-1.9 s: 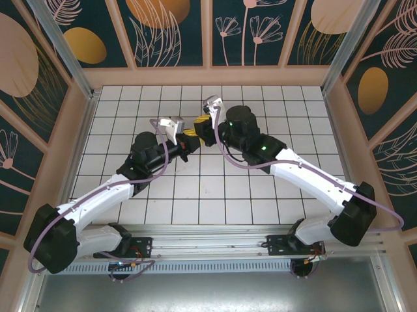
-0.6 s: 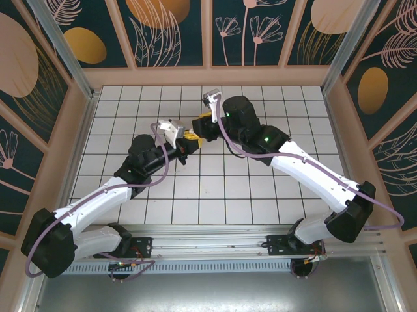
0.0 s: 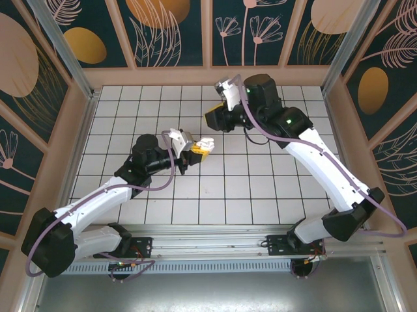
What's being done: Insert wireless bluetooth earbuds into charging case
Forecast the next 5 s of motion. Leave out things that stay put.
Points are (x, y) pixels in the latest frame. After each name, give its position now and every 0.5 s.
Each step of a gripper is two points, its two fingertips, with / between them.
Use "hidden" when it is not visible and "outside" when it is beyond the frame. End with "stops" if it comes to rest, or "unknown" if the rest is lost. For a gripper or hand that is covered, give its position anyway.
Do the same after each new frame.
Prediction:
white charging case: (206, 144) (210, 153) (211, 153) (206, 156) (199, 160) hidden hidden hidden hidden hidden hidden
robot's left gripper: (206, 148)/(206, 149) (210, 156)/(210, 157) (210, 157)/(210, 158) (205, 159)/(206, 160) (198, 161)/(198, 162) (201, 162)/(201, 163) (204, 162)/(205, 163) (202, 163)/(202, 164) (196, 155)/(196, 156) (185, 154)/(186, 155) (181, 156)/(183, 156)
robot's right gripper: (204, 115)/(208, 111) (202, 137)/(206, 132) (207, 138)/(211, 134) (223, 150)/(226, 150) (215, 160)/(218, 160) (213, 159)/(215, 159) (215, 159)/(218, 159) (223, 159)/(225, 160) (218, 144)/(221, 144) (204, 154)/(210, 153) (203, 161)/(209, 159)

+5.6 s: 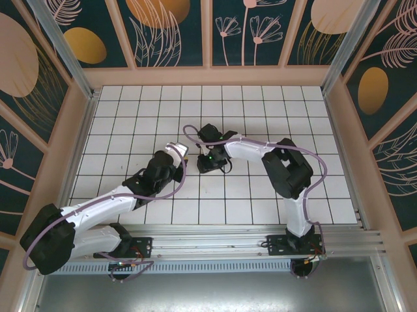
robot's right gripper: (201, 169)/(207, 167) (206, 163)/(216, 164) (205, 171)/(215, 174) (207, 166)/(216, 170) (201, 161)/(210, 163) (203, 158)/(212, 159) (201, 162)/(209, 160) (203, 166)/(209, 164) (204, 167)/(209, 165) (207, 166)/(209, 165) (209, 141)/(212, 141)

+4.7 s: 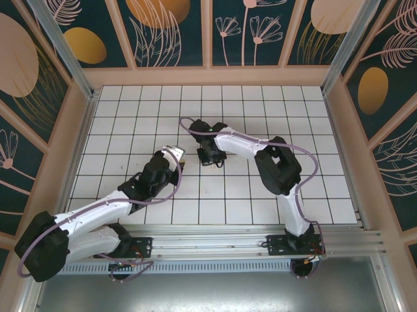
white charging case: hidden (190, 151) (195, 150) (197, 147) (199, 145) (200, 144) (200, 144) (200, 143) (199, 142) (199, 143) hidden
robot's left gripper: (178, 159)/(179, 159) (188, 153)/(190, 154) (196, 151)/(197, 152) (199, 146)/(200, 147) stops
robot's right gripper: (208, 161)/(210, 161) (208, 129)/(211, 128) (195, 127)/(197, 127) (203, 135)/(205, 134) (199, 140)/(201, 140) (201, 134)/(203, 133) (202, 132)/(204, 132) (206, 130)/(208, 129) (200, 133)/(202, 132) (198, 134)/(200, 134) (197, 137)/(198, 136)

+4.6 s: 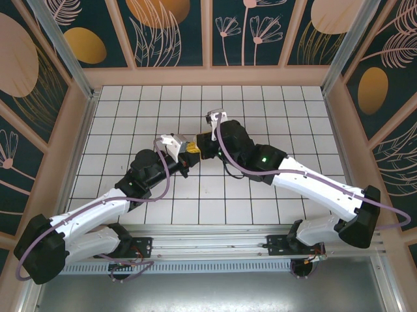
white charging case: (199, 143) hidden hidden hidden hidden (208, 149) (206, 148) (205, 150) (205, 153) stops
robot's left gripper: (201, 146)/(202, 147) (201, 147)/(202, 148) (201, 147)/(202, 148) (201, 148)/(202, 149) (202, 149)/(202, 150) (209, 153)/(209, 154) (207, 150)/(207, 151) (205, 157)/(206, 157) (203, 159)/(208, 160) (173, 135)/(193, 139) (120, 140)/(144, 138)
robot's right gripper: (198, 135)/(199, 134) (197, 137)/(198, 136) (198, 139)/(199, 138) (194, 140)/(201, 137) (201, 125)/(208, 122) (204, 133)/(207, 133) (206, 140)/(208, 140) (239, 139)/(250, 140) (282, 142)/(304, 151) (289, 147)/(312, 154) (286, 144)/(309, 148)

